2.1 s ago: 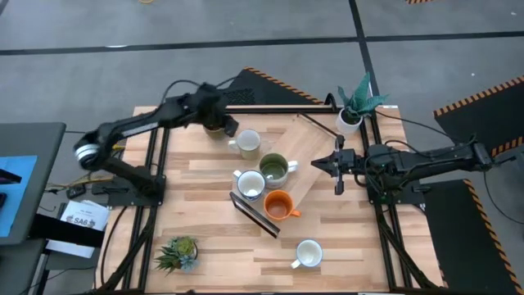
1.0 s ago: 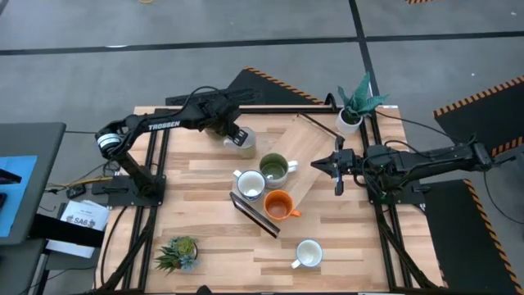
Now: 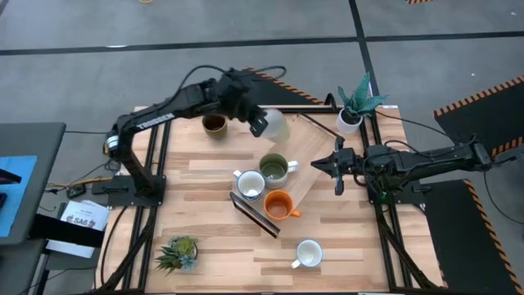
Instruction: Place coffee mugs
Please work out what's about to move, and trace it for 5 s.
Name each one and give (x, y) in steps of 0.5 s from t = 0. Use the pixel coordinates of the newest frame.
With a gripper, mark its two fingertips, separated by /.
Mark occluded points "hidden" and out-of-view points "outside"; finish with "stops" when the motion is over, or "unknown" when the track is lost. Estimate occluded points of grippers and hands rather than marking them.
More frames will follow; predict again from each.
pale green and white mug: (273, 125) (286, 131) (287, 142) stops
robot's left gripper: (266, 112)/(266, 112) (280, 117)/(280, 117) (283, 129)/(283, 129) (283, 130)/(284, 131) (282, 125)/(283, 127) (274, 102)/(275, 105) (257, 111)/(259, 113) (219, 140)/(220, 143) (214, 148)/(214, 151) (214, 147)/(214, 150) (215, 153)/(215, 156)

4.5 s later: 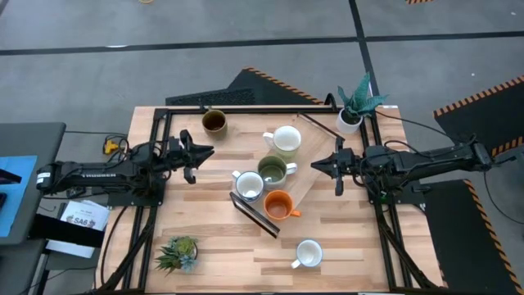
robot's left gripper: (214, 147)/(214, 150) (215, 153)/(215, 156) (216, 158)/(216, 161) stops
robot's right gripper: (311, 165)/(311, 163) (311, 165)/(311, 163) (311, 165)/(311, 163) (315, 195)/(314, 191) (324, 229)/(324, 219) (315, 243)/(318, 234) (315, 250)/(317, 241) (313, 248)/(315, 240) (312, 245)/(314, 237) (313, 253)/(315, 245) (312, 248)/(313, 244)

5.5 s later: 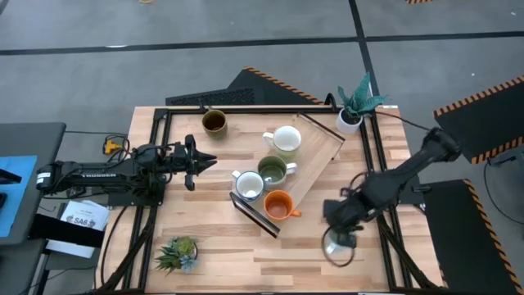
light blue patterned mug: (337, 239) (327, 187) (318, 175) (311, 178) (304, 181) (300, 182) stops
robot's right gripper: (338, 227)/(338, 226) (334, 173)/(334, 171) (321, 163)/(322, 161) (310, 173)/(311, 172) (305, 175)/(306, 171) (301, 174)/(302, 171) (302, 172)/(303, 169) (302, 175)/(304, 171) (300, 179)/(304, 168) (302, 176)/(307, 165) (328, 162)/(334, 150)

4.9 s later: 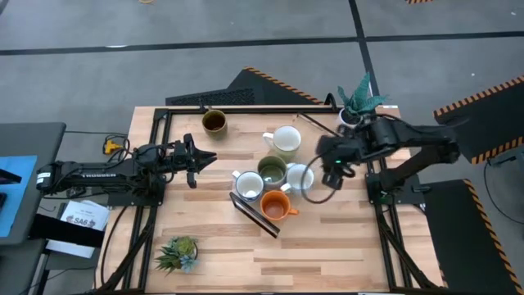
robot's left gripper: (216, 154)/(217, 157) (216, 151)/(216, 154) (215, 151)/(216, 154) (215, 149)/(215, 151) (215, 149)/(216, 152) (211, 138)/(213, 140) (215, 119)/(218, 123) (220, 121)/(226, 127) (220, 121)/(226, 127) (216, 128)/(222, 134) (212, 136)/(218, 141)

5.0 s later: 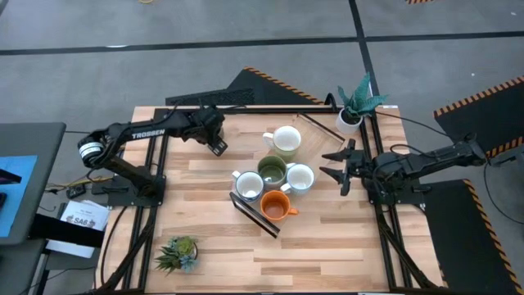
brown ceramic mug: (211, 128) (209, 126) (222, 108) (259, 96) (287, 111) (298, 112) (282, 107) (261, 193) (275, 207) (288, 221) (302, 235)
robot's left gripper: (212, 136)/(218, 141) (216, 136)/(217, 137) (229, 108)/(229, 109) (271, 105)/(272, 106) (300, 126)/(300, 127) (303, 127)/(303, 128) (282, 103)/(282, 104) (256, 210)/(256, 212) (276, 283)/(275, 284) (303, 263)/(302, 264) (297, 252)/(296, 253)

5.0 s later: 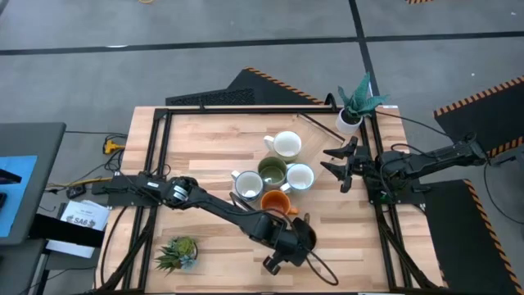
robot's left gripper: (297, 252)/(296, 253) (288, 241)/(287, 242) (291, 240)/(288, 244) (297, 239)/(292, 245) (302, 235)/(296, 244) (296, 243)/(291, 256) (263, 209)/(264, 222) (239, 193)/(241, 207) (236, 199)/(236, 211) stops
robot's right gripper: (321, 162)/(323, 151) (321, 162)/(323, 151) (321, 162)/(323, 151) (321, 161)/(323, 151) (321, 162)/(323, 151) (321, 165)/(323, 154) (322, 193)/(321, 182) (316, 218)/(319, 206) (310, 225)/(314, 213) (308, 232)/(311, 221) (307, 229)/(308, 227)

